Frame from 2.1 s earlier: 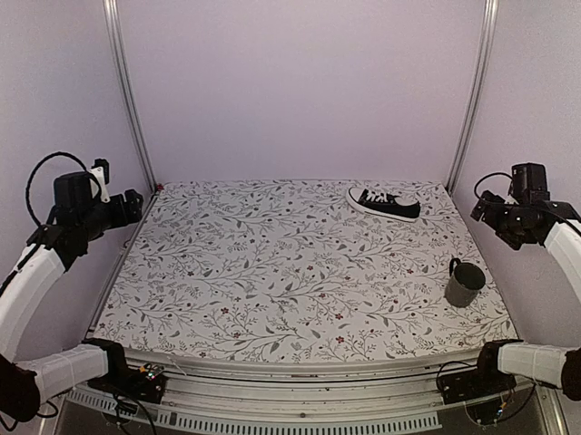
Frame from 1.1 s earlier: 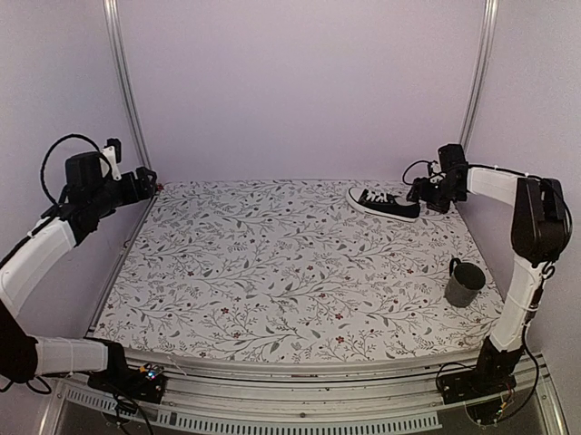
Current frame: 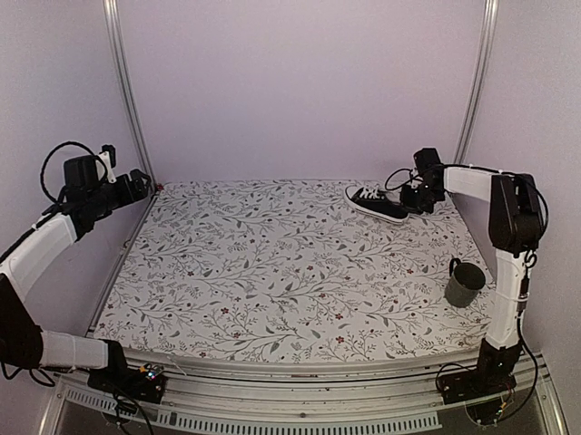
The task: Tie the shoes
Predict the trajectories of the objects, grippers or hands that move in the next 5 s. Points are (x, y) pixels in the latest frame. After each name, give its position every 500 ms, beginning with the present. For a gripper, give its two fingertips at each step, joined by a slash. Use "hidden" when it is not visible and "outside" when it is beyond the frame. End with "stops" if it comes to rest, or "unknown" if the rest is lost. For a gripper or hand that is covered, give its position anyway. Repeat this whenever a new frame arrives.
black sneaker with white laces: (376, 204) (335, 252) (319, 289) (318, 294) (315, 294) stops
robot's left gripper: (123, 189)/(150, 179) (124, 193)/(149, 181) (143, 192)/(169, 184) (229, 264)/(253, 262) (258, 265)/(284, 266) (303, 248)/(325, 255) (322, 283)/(337, 295) (315, 278)/(321, 284) (316, 244)/(319, 245) (302, 248)/(309, 250) (278, 265)/(296, 267)
robot's right gripper: (402, 208)/(404, 209) (364, 272)/(367, 273) (317, 295)/(348, 308) (329, 281)/(356, 290) (300, 307)/(321, 309) (363, 263)/(387, 273) (391, 271)/(412, 283) (393, 275)/(413, 287) (389, 275)/(408, 287) (363, 292)/(382, 301) (329, 292)/(343, 298)

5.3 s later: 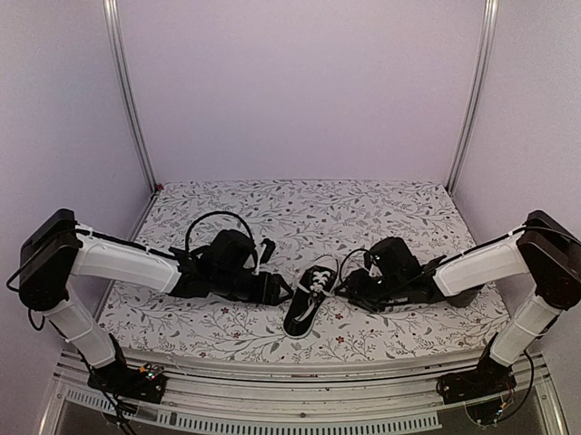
black sneaker with white laces: (312, 295) (312, 295) (312, 295) (312, 295) (312, 295) (312, 295) (312, 295) (297, 310) (293, 302) (295, 305) (295, 307)
robot's left gripper: (273, 293)/(293, 295) (292, 317)/(311, 318) (273, 292)/(296, 294) (256, 284)/(281, 286) (264, 266)/(288, 269) (282, 279)/(301, 279) (297, 279)/(306, 277) (291, 295)/(291, 295) (278, 292)/(279, 292) (277, 291)/(280, 290) (262, 278)/(278, 271)
robot's right gripper: (337, 289)/(350, 298) (352, 259)/(365, 266) (347, 265)/(358, 268) (354, 263)/(354, 263) (410, 238)/(410, 238) (424, 250)/(424, 250) (423, 251)/(423, 251) (395, 233)/(395, 233) (372, 234)/(372, 234) (374, 234)/(374, 234) (378, 230)/(379, 230)

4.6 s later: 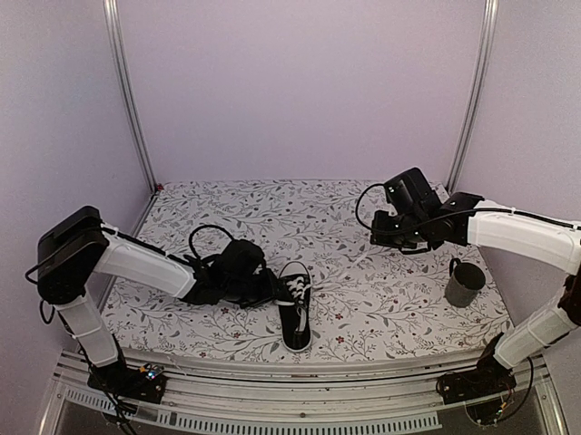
robot's left gripper: (275, 293)/(285, 289) (267, 279)/(282, 272) (262, 281)/(277, 278) (261, 287)/(274, 286) (271, 284)/(272, 284) (295, 250)/(295, 250) (308, 274)/(308, 274) (311, 274)/(312, 274) (310, 270)/(314, 272) (313, 269)/(317, 271) (311, 272)/(311, 272)
robot's right gripper: (375, 233)/(375, 233) (378, 230)/(379, 230) (379, 229)/(379, 229) (379, 229)/(379, 229) (380, 227)/(380, 227) (356, 213)/(356, 213) (323, 209)/(324, 209) (316, 205)/(316, 205) (315, 199)/(315, 199) stops

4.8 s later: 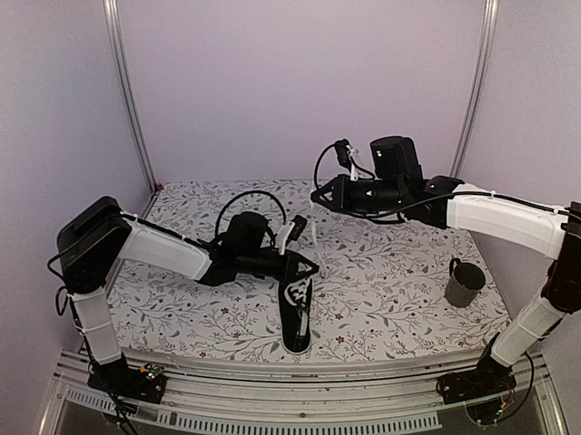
robot's left gripper: (316, 268)/(316, 269) (305, 273)/(305, 273) (304, 273)/(305, 273) (295, 269)/(295, 269) (294, 266)/(294, 266) (295, 264)/(295, 264) (297, 259)/(297, 259) (295, 263)/(295, 263) stops
robot's right gripper: (313, 197)/(313, 197) (295, 206)/(295, 206) (268, 214)/(290, 218) (334, 250)/(348, 250) (309, 278)/(320, 274) (310, 274)/(311, 274) (297, 275)/(297, 275) (287, 285)/(287, 285) (284, 275)/(285, 275) (283, 273)/(284, 273) (274, 280)/(274, 280)

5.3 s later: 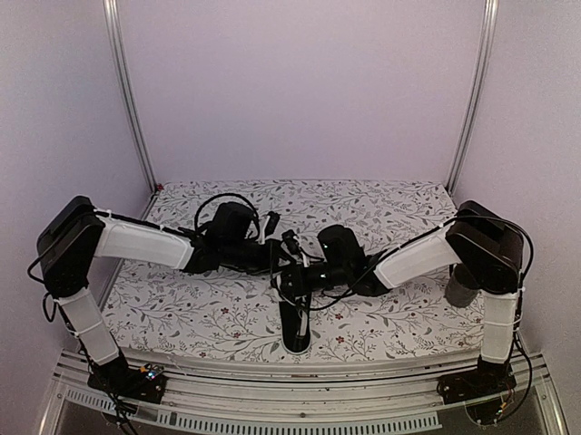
robot's left gripper: (294, 263)/(295, 263) (294, 268)/(294, 268) (294, 268)/(294, 268) (289, 269)/(299, 267) (254, 267)/(275, 271) (251, 293)/(261, 297) (270, 295)/(279, 300) (277, 299)/(282, 302) (275, 297)/(275, 297) (255, 308)/(255, 308) (245, 317)/(245, 317)
robot's right gripper: (271, 285)/(272, 285) (269, 289)/(269, 289) (268, 289)/(268, 289) (271, 291)/(272, 291) (272, 291)/(272, 291) (272, 291)/(272, 291) (272, 291)/(272, 291) (272, 291)/(272, 291) (274, 289)/(280, 288) (301, 287)/(316, 282) (288, 257)/(306, 248)

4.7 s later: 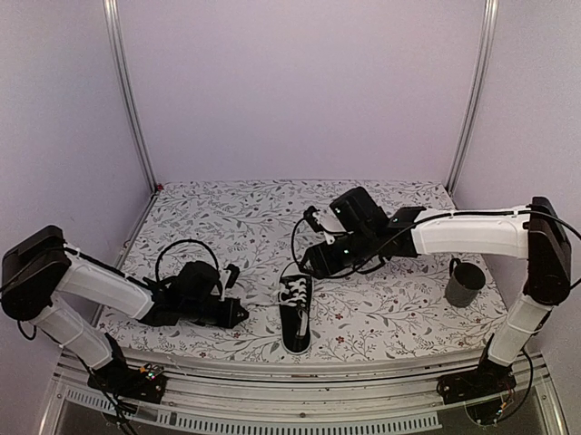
robot's left gripper: (247, 315)/(247, 315) (245, 317)/(245, 317) (243, 317)/(244, 317) (243, 317)/(243, 317) (242, 318)/(242, 318) (246, 309)/(246, 309) (274, 265)/(274, 266) (280, 251)/(281, 251) stops
robot's right gripper: (300, 269)/(318, 262) (270, 265)/(284, 257) (256, 286)/(267, 279) (266, 286)/(267, 285) (264, 255)/(264, 255) (339, 237)/(339, 237) (356, 251)/(356, 251) (246, 313)/(246, 313) (248, 289)/(272, 272) (293, 267)/(308, 260) (279, 249)/(284, 246)

